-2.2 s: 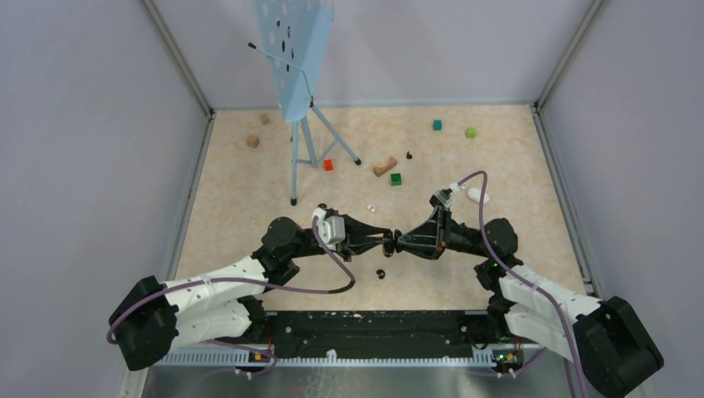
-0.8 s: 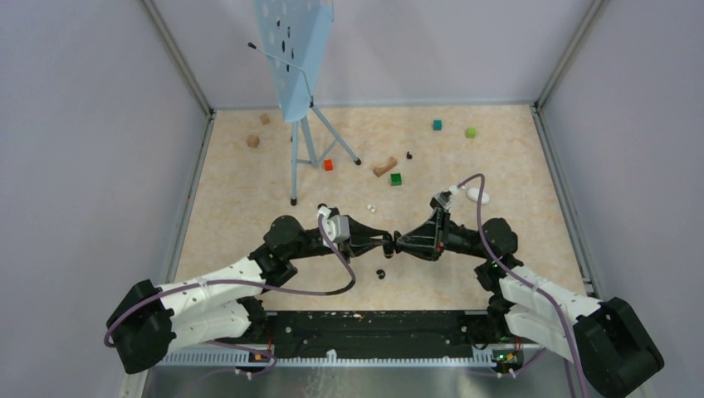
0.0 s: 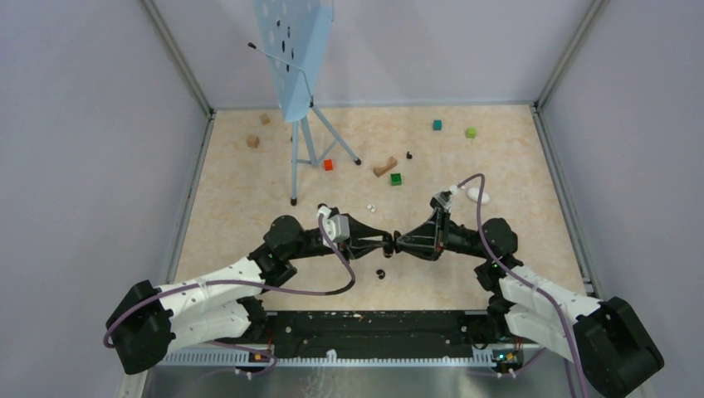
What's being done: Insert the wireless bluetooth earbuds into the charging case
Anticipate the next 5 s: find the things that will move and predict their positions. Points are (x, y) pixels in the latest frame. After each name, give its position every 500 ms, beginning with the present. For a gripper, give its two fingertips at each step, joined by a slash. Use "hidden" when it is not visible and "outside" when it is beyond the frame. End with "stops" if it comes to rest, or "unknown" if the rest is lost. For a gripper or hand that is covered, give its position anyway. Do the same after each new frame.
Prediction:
robot's left gripper: (388, 235)/(389, 242) (387, 226)/(391, 252) (376, 205)/(388, 235) (371, 206)/(388, 220) (361, 216)/(376, 232) (364, 224)/(377, 244) (371, 223)/(382, 243) (373, 223)/(384, 242) (377, 224)/(385, 238) (380, 225)/(388, 238) (372, 211)/(385, 231)

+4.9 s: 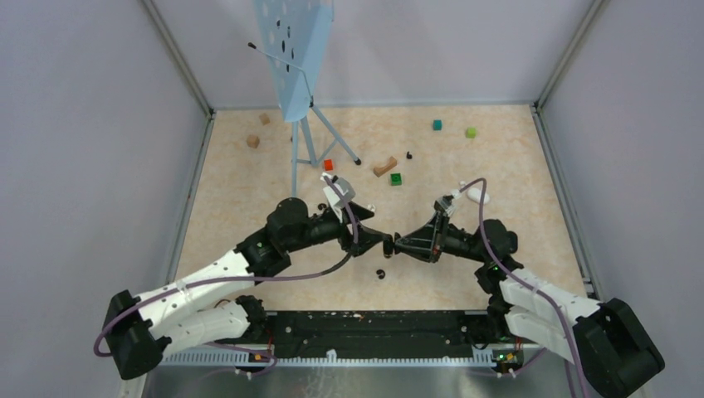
black charging case: (391, 245) (405, 250) (419, 254) (443, 249) (457, 243) (448, 245) stops
robot's left gripper: (375, 215)/(387, 234) (351, 202)/(378, 211) (328, 205)/(350, 208) (361, 219)/(383, 229) (394, 173)/(417, 183) (401, 152)/(420, 159) (406, 149)/(421, 155) (406, 154)/(416, 158) (407, 155)/(411, 156) (405, 168)/(408, 169) (391, 199)/(393, 200)
robot's right gripper: (395, 243)/(395, 246) (408, 249)/(409, 251) (419, 252)/(422, 255) (440, 246)/(445, 248) (455, 241)/(460, 244) (447, 243)/(451, 246) stops

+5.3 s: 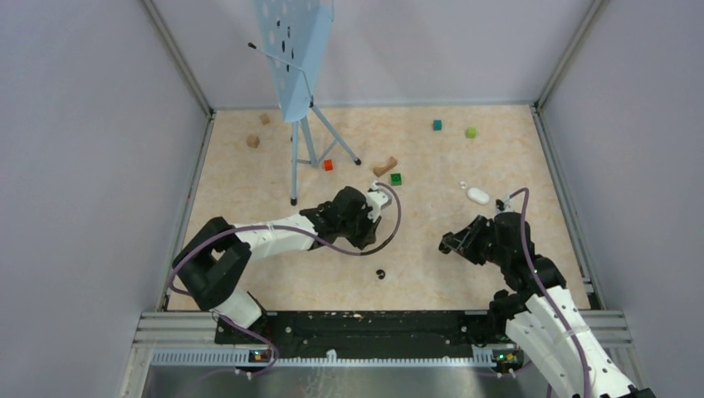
robot's left gripper: (372, 238)/(374, 239) (363, 235)/(376, 245) (361, 228)/(375, 235) (338, 243)/(351, 247) (360, 237)/(372, 241) (373, 237)/(385, 243) (379, 234)/(386, 238) stops

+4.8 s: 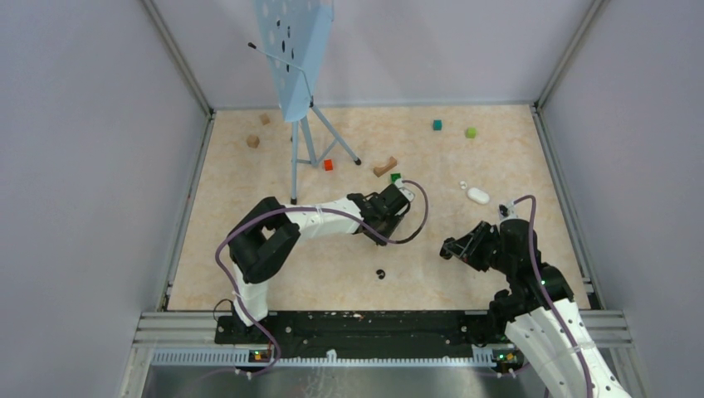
black charging case: (448, 248) (446, 247) (424, 244) (413, 230) stops
black earbud: hidden hidden hidden (391, 223) (397, 224) (404, 226) (407, 228) stops
robot's left gripper: (378, 237)/(383, 241) (378, 237)/(381, 239) (381, 206)/(385, 208) (387, 213)/(389, 216) (397, 218)/(398, 221) (404, 223)/(405, 225) (408, 224)/(409, 227) stops
robot's right gripper: (447, 246)/(450, 249) (445, 246)/(449, 249) (424, 242)/(427, 245) (413, 230)/(412, 233) (415, 221)/(414, 224) stops

